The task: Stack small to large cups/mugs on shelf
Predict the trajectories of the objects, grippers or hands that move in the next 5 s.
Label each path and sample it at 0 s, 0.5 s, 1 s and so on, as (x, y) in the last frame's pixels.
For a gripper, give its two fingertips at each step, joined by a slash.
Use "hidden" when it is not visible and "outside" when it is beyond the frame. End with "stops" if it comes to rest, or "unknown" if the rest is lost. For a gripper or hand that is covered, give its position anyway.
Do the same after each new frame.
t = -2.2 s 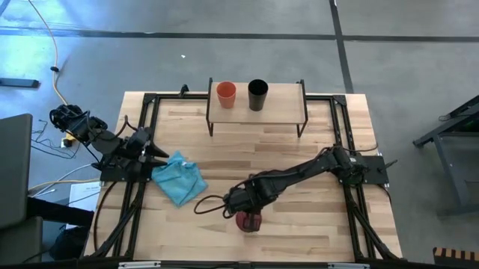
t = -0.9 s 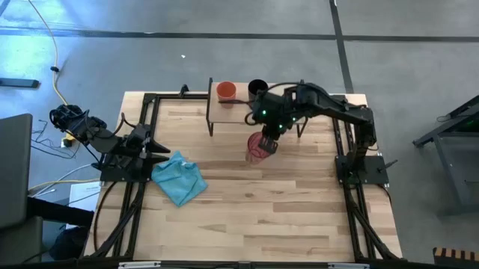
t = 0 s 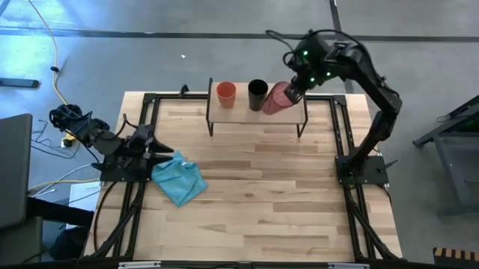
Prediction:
large translucent pink cup: (278, 98) (288, 88) (294, 90) (293, 91) stops
robot's left gripper: (175, 152)/(174, 158) (177, 146)/(177, 152) (178, 142)/(179, 148) (179, 140)/(180, 146) (182, 144)/(183, 150) stops
robot's right gripper: (288, 88)/(288, 88) (298, 78)/(298, 78) (303, 79)/(303, 79) (299, 81)/(299, 81) (299, 81)/(299, 81) (298, 81)/(298, 81) (296, 80)/(297, 80) (294, 79)/(295, 78) (293, 79)/(295, 77) (292, 73)/(295, 71) (293, 63)/(296, 59)

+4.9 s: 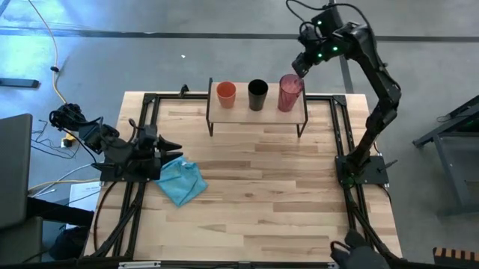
robot's left gripper: (182, 147)/(183, 153) (194, 150)/(195, 157) (192, 138)/(193, 147) (177, 124)/(179, 132) (178, 130)/(177, 138) (210, 136)/(207, 143) (189, 126)/(188, 133) (176, 129)/(176, 136) (156, 132)/(153, 140) (137, 133)/(134, 142) (141, 132)/(138, 140)
robot's right gripper: (292, 63)/(295, 60) (306, 70)/(306, 64) (342, 88)/(342, 80) (344, 99)/(344, 92) (337, 97)/(337, 91) (336, 104)/(336, 98) (342, 108)/(341, 102) (341, 107)/(340, 101) (341, 105)/(341, 99) (344, 98)/(343, 92) (337, 98)/(337, 93)

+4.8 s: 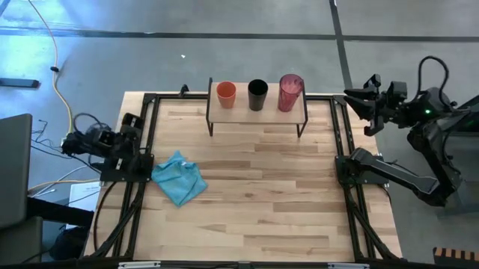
robot's left gripper: (135, 131)/(132, 140) (146, 138)/(143, 146) (143, 133)/(141, 142) (181, 142)/(180, 148) (185, 146)/(184, 152) (182, 174)/(178, 180) (182, 172)/(179, 180) (182, 165)/(179, 172) (182, 165)/(178, 173) (185, 162)/(183, 169) (184, 160)/(182, 168)
robot's right gripper: (343, 97)/(343, 91) (334, 98)/(334, 93) (339, 95)/(339, 90) (339, 98)/(338, 93) (338, 98)/(337, 93) (333, 102)/(333, 97) (333, 102)/(333, 97) (330, 101)/(330, 96) (327, 101)/(326, 96) stops

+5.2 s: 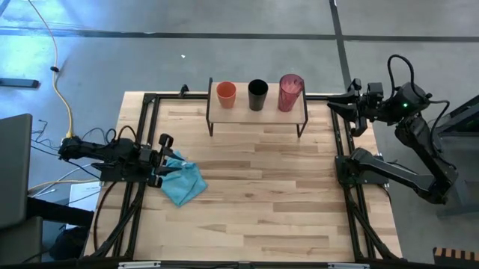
robot's left gripper: (184, 161)/(182, 168) (184, 157)/(182, 165) (185, 151)/(185, 159) (188, 157)/(187, 164) (189, 155)/(188, 162) (189, 154)/(189, 161) (185, 148)/(185, 155) (188, 149)/(187, 156) stops
robot's right gripper: (326, 104)/(326, 99) (326, 104)/(326, 99) (326, 104)/(326, 99) (326, 106)/(325, 101) (326, 107)/(325, 102) (325, 107)/(325, 102) (328, 111)/(327, 106) (341, 115)/(340, 110) (345, 115)/(344, 109) (345, 115)/(344, 109) (372, 117)/(373, 111)

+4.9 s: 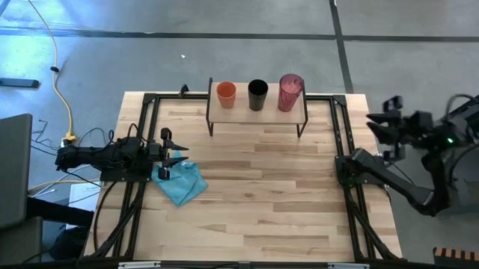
robot's right gripper: (365, 123)/(364, 116) (399, 86)/(404, 84) (398, 92)/(403, 90) (394, 83)/(398, 80) (374, 98)/(376, 95) (351, 126)/(351, 121) (339, 145)/(337, 139) (333, 155)/(330, 150) (335, 154)/(332, 149) (324, 139)/(322, 134) (319, 152)/(316, 148)

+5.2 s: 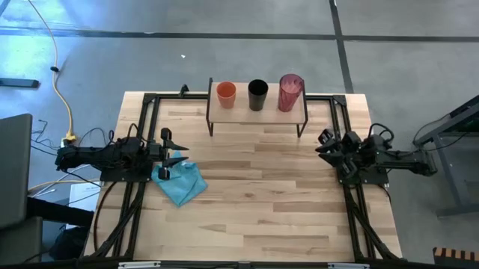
robot's right gripper: (319, 155)/(316, 150) (319, 156)/(316, 151) (314, 155)/(312, 152) (302, 158)/(301, 155) stops

